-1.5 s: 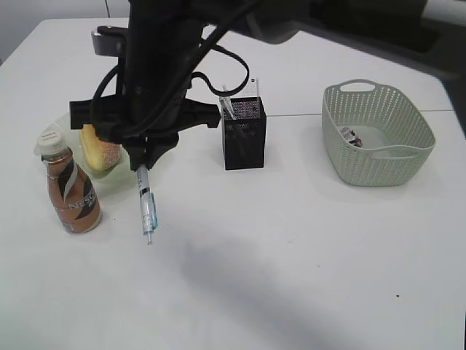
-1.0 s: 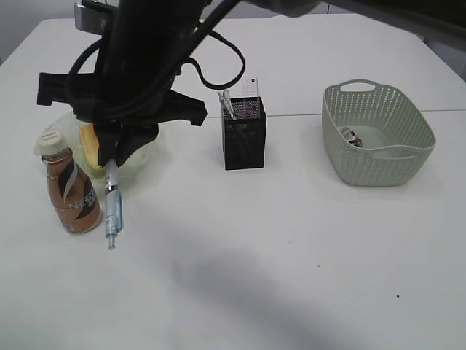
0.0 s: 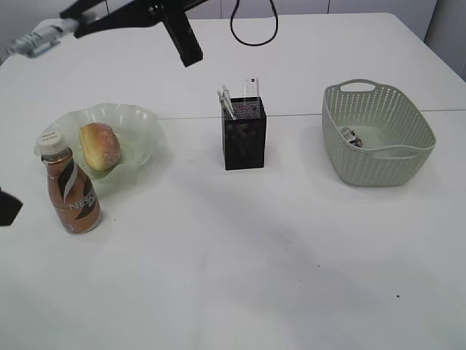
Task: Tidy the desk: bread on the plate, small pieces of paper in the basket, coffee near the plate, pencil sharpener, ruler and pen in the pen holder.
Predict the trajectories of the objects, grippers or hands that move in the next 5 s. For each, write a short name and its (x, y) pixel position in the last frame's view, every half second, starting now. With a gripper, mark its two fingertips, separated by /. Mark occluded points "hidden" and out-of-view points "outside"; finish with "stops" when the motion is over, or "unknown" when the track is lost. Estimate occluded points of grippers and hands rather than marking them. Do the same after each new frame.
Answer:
robot's left gripper: outside/(9, 219) outside/(18, 141) outside outside outside outside outside outside outside outside outside
robot's right gripper: (69, 15)/(75, 24) outside outside outside stops

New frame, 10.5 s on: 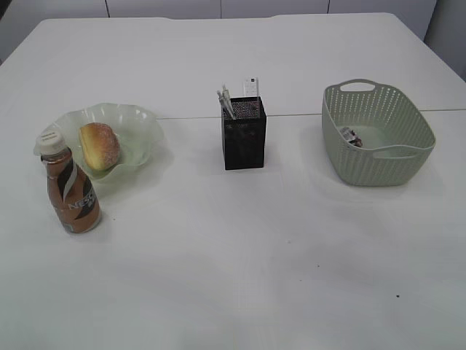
blue and white pen: hidden hidden hidden hidden hidden hidden hidden (138, 6) (157, 14) (196, 29) (232, 44)
robot's left gripper: outside outside outside outside outside outside outside outside outside outside (231, 31)/(236, 31)

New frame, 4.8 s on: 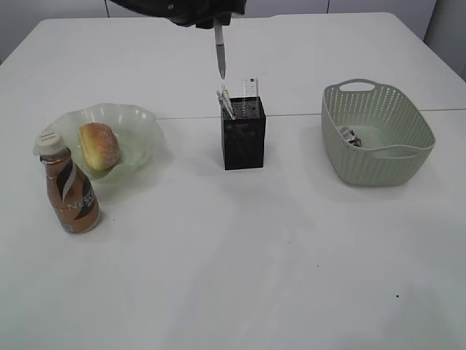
blue and white pen: (218, 38) (245, 52) (245, 70) (246, 89) (246, 110) (242, 120) stops
robot's left gripper: (221, 17)/(225, 17) (247, 38)/(252, 38) (251, 60)/(255, 60) (251, 74)/(256, 74) (243, 73)/(263, 75) (233, 51)/(255, 58) (193, 40)/(216, 49) outside outside outside outside

